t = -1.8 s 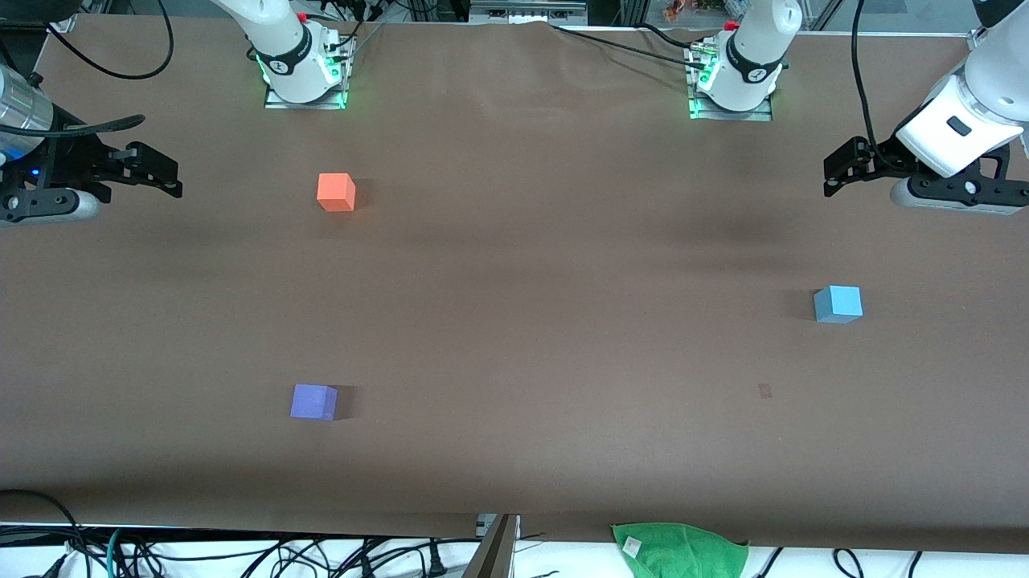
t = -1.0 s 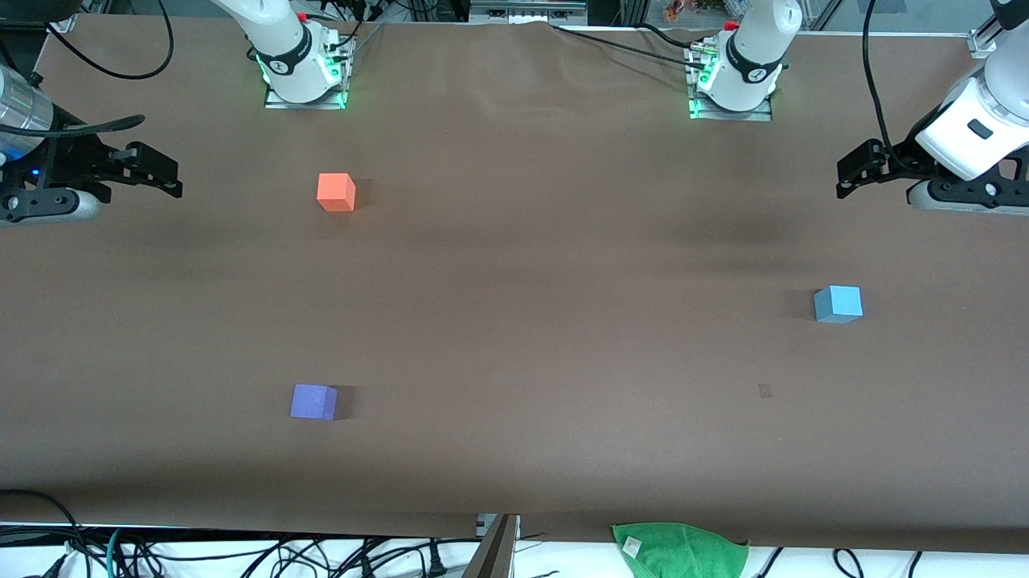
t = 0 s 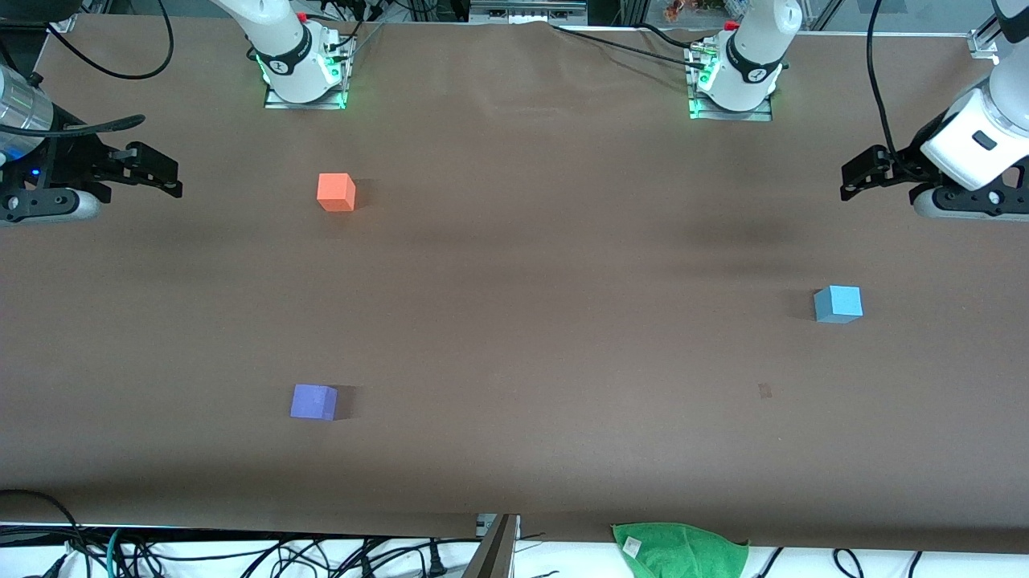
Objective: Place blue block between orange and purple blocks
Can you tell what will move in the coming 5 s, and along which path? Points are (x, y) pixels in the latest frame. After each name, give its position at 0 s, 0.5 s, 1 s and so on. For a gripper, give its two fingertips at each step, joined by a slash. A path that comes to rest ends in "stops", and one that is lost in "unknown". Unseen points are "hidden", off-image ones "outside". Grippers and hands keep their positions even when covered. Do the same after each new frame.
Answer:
robot's left gripper: (844, 194)/(908, 197) (853, 211)/(916, 213) (881, 273)/(937, 272) (847, 304)/(896, 305) (828, 303)/(873, 306) (827, 301)/(870, 304) (821, 304)/(848, 306) (816, 309)/(843, 313) (741, 293)/(769, 299) (603, 274)/(630, 279) (517, 265)/(541, 270)

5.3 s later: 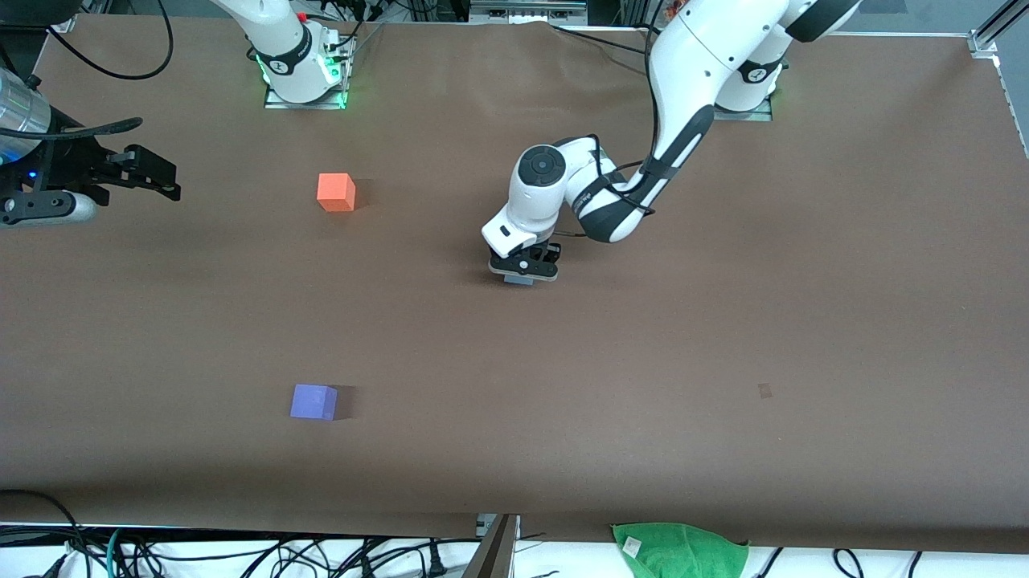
light blue block: (519, 267) hidden hidden (519, 265) (519, 265) (519, 266) (519, 268) (516, 273) (419, 295) (325, 292) (322, 280)
robot's left gripper: (508, 263)/(532, 266) (503, 275)/(545, 279) (534, 265)/(583, 263) (648, 259)/(705, 250) (765, 249)/(829, 248) (845, 209)/(909, 219) (842, 211)/(906, 219) (846, 213)/(909, 220) stops
robot's right gripper: (111, 199)/(175, 194) (117, 225)/(181, 221) (171, 256)/(227, 252) (277, 281)/(328, 275) (441, 284)/(485, 289) (484, 274)/(525, 283) (499, 264)/(539, 273) (501, 270)/(529, 277) (420, 301)/(445, 307) (299, 296)/(324, 295) (306, 287)/(331, 285)

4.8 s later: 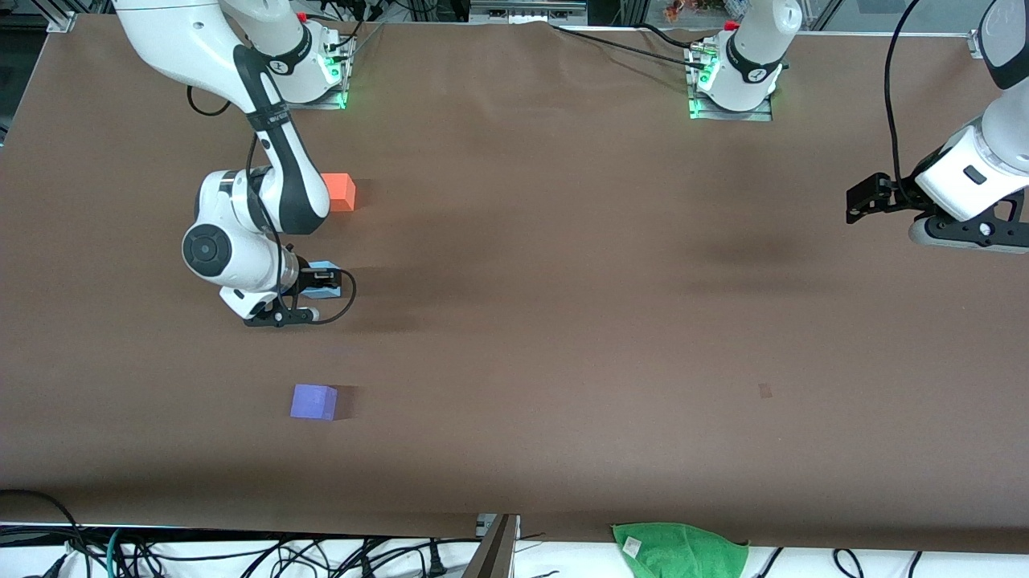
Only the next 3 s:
robot's right gripper: (307, 286)/(332, 284) (309, 288)/(333, 286) (313, 290)/(337, 288) (303, 295)/(344, 295) (262, 273)/(310, 271) (150, 225)/(210, 224) (133, 199)/(194, 193)

